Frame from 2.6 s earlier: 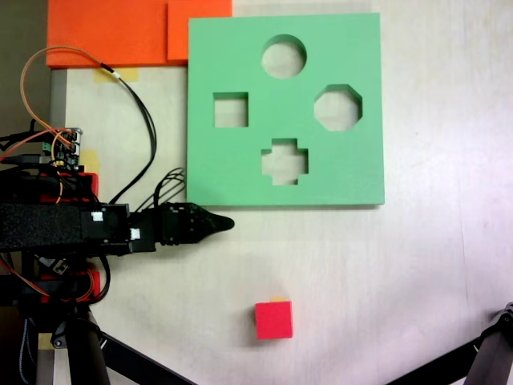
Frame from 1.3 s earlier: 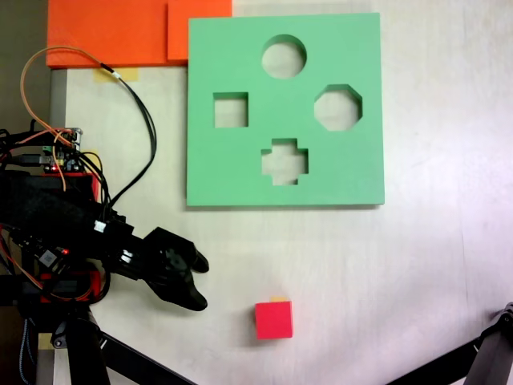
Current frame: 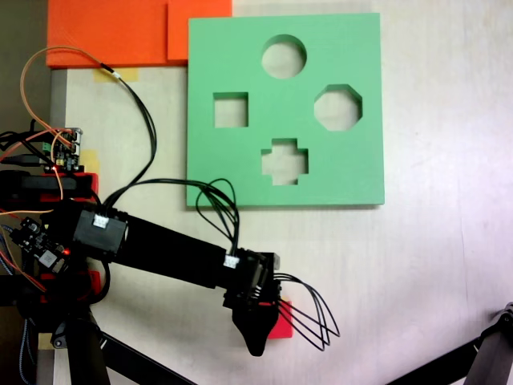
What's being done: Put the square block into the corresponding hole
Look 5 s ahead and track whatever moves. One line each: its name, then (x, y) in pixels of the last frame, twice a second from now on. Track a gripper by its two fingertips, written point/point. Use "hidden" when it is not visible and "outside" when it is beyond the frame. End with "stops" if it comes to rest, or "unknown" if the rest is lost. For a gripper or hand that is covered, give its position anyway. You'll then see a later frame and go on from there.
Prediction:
red square block: (274, 319) (274, 319) (274, 319) hidden hidden hidden (271, 209) (247, 115) (237, 94) (232, 91) (225, 100)
black robot gripper: (256, 354)/(263, 298) (263, 358)/(268, 298) (270, 356)/(273, 298) (274, 336)/(276, 298) (273, 327)/(275, 291) (271, 308)/(273, 271) (269, 225)/(270, 188) (245, 130)/(247, 94) (235, 109)/(238, 72) (229, 106)/(233, 69) (223, 113)/(227, 77)

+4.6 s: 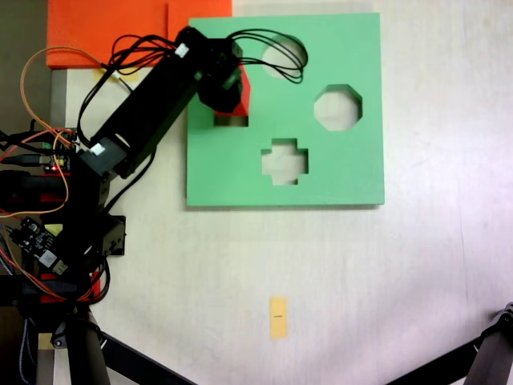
red square block: (231, 91) (224, 102) (227, 110) (228, 105) stops
black robot gripper: (228, 105)/(232, 68) (221, 115)/(225, 79) (225, 123)/(227, 87) (227, 120)/(228, 83) (238, 151)/(228, 97) (249, 182)/(227, 112) (254, 212)/(234, 165) (250, 236)/(241, 229) (235, 235)/(229, 231) (234, 233)/(226, 228) (233, 232)/(217, 221)

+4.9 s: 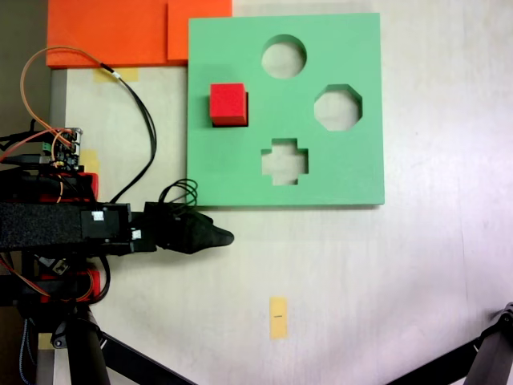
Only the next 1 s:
black robot gripper: (232, 238)/(213, 222) (233, 214)/(228, 217) (233, 214)/(228, 217)

